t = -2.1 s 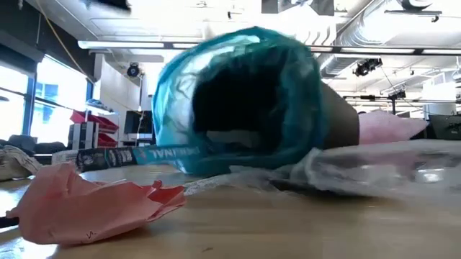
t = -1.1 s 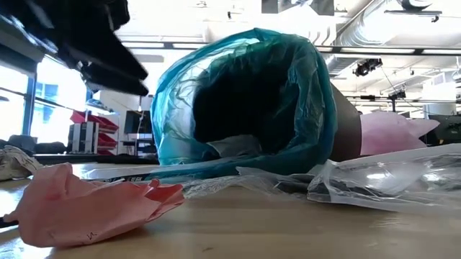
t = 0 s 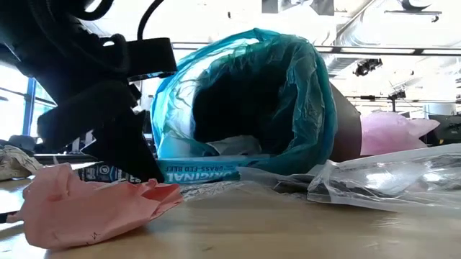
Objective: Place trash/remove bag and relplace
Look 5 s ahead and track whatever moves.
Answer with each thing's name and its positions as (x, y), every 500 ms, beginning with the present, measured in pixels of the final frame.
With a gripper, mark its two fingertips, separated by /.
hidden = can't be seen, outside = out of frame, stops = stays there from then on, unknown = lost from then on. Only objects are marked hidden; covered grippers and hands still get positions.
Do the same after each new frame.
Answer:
black trash bin with teal liner: (252, 103) (255, 104) (260, 106) (270, 109) (271, 109) (270, 109) (271, 110) (272, 113) (271, 114) (267, 110) (245, 68)
long teal beef stick wrapper: (173, 170) (206, 143) (234, 121) (239, 126) (229, 147) (225, 156) (227, 156) (229, 157) (233, 157) (236, 155) (157, 46)
left black gripper: (163, 181)/(151, 181) (206, 147)/(198, 147) (244, 120)/(237, 120) (250, 125)/(243, 126) (236, 125)/(229, 131) (205, 85)/(200, 87) (162, 75)/(159, 75) (122, 86)/(119, 90) (123, 78)/(120, 81) stops
right black gripper: outside outside outside outside outside (268, 11)/(274, 7) (268, 36)/(278, 30) (268, 78)/(285, 68) (268, 78)/(281, 72) (271, 70)/(279, 68) outside

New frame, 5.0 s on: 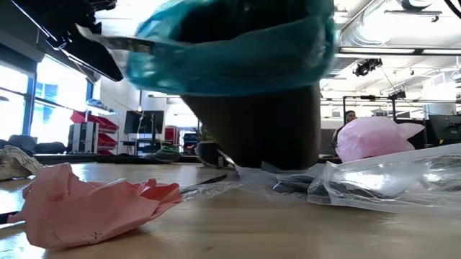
black trash bin with teal liner: (245, 68) (259, 61) (243, 47) (245, 56) (247, 65) (249, 72) stops
long teal beef stick wrapper: (157, 46) (158, 36) (108, 173) (109, 175) (111, 177) stops
small translucent plastic bag: (272, 178) (272, 178) (234, 171) (237, 170) (239, 169) stops
crumpled salmon-pink paper: (94, 208) (94, 208) (94, 208) (91, 209) (87, 210) stops
left black gripper: (123, 77)/(120, 81) (126, 27)/(122, 36) (119, 8)/(117, 21) (119, 8)/(117, 21) (119, 9)/(117, 22) (113, 16)/(110, 26) (81, 49)/(72, 47) (17, 104)/(12, 101) (1, 140)/(0, 136) (0, 160)/(0, 161) (8, 164)/(3, 166)

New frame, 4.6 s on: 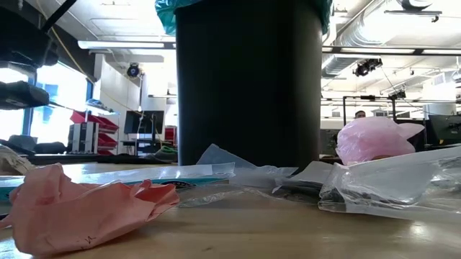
left black gripper: (0, 164)/(0, 165) (10, 165)/(4, 166) (19, 165)/(8, 167) (25, 165)/(11, 167) outside outside outside outside outside outside outside

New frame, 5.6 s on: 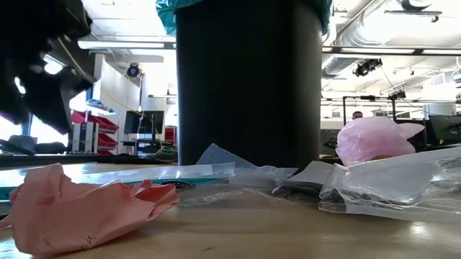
long teal beef stick wrapper: (112, 178) (119, 177) (125, 176) (130, 176) hidden hidden hidden hidden hidden hidden hidden
small translucent plastic bag: (241, 168) (241, 168) (241, 168) (238, 169) (231, 173) (225, 176) stops
left black gripper: (67, 134)/(20, 125) (69, 152)/(35, 148) (72, 169)/(49, 170) (73, 180)/(58, 183) outside outside outside outside outside outside outside

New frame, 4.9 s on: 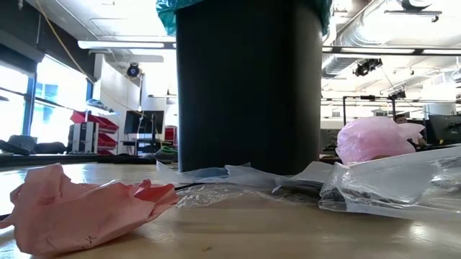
black trash bin with teal liner: (249, 72) (249, 72) (250, 78) (254, 78) (258, 79) (261, 79) stops
small translucent plastic bag: (225, 176) (225, 176) (225, 176) (204, 143) (183, 110) (162, 78) hidden hidden hidden hidden hidden
crumpled salmon-pink paper: (85, 212) (85, 212) (85, 212) (82, 212) (78, 213) stops
large clear plastic bag: (398, 185) (398, 185) (398, 185) (406, 189) (414, 192) (421, 196) stops
left black gripper: outside (135, 30)/(143, 47) (130, 55)/(139, 75) (132, 52)/(140, 72) (134, 49)/(142, 70) (135, 45)/(143, 67) (136, 47)/(143, 68) (136, 49)/(143, 70) (133, 68)/(141, 85) (134, 70)/(140, 88) (140, 76)/(147, 95)
right black gripper: outside (265, 65)/(279, 79) (227, 160)/(263, 164) (212, 138)/(240, 142) (197, 116)/(216, 120) (182, 94)/(193, 98) outside outside outside outside outside

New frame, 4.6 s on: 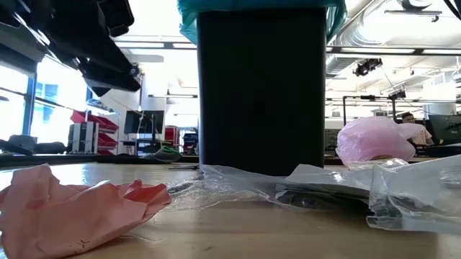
crumpled salmon-pink paper: (75, 214) (75, 214) (75, 214) (75, 214) (75, 214) (75, 214) (75, 214) (73, 214) (64, 216) (61, 217) (61, 217)
crinkled clear plastic film: (227, 191) (227, 191) (227, 191) (227, 191) (227, 191) (222, 187) (217, 182) (207, 178) (177, 174) (168, 173) (169, 172)
black and white flat packaging: (342, 187) (342, 187) (342, 187) (342, 187) (342, 187) (340, 185) (337, 183) (334, 183) (330, 193) stops
large clear plastic bag: (421, 196) (421, 196) (421, 196) (421, 196) (421, 196) (418, 204) (414, 213) (413, 221) (424, 230) (431, 237) (432, 240)
left black gripper: (134, 70)/(140, 88) (142, 77)/(149, 97) (149, 84)/(157, 106) (157, 91)/(165, 115) (158, 93)/(166, 115) (162, 93)/(169, 115) (166, 93)/(172, 115) (169, 93)/(174, 115) (170, 93)/(175, 115) (170, 94)/(175, 115) (151, 67)/(160, 93)
right black gripper: outside outside outside (265, 79)/(285, 88) (330, 115)/(340, 114) (350, 140)/(363, 140) (371, 165)/(385, 167) (384, 183)/(400, 186) (368, 168)/(381, 173) (360, 155)/(368, 171) (361, 167)/(371, 182)

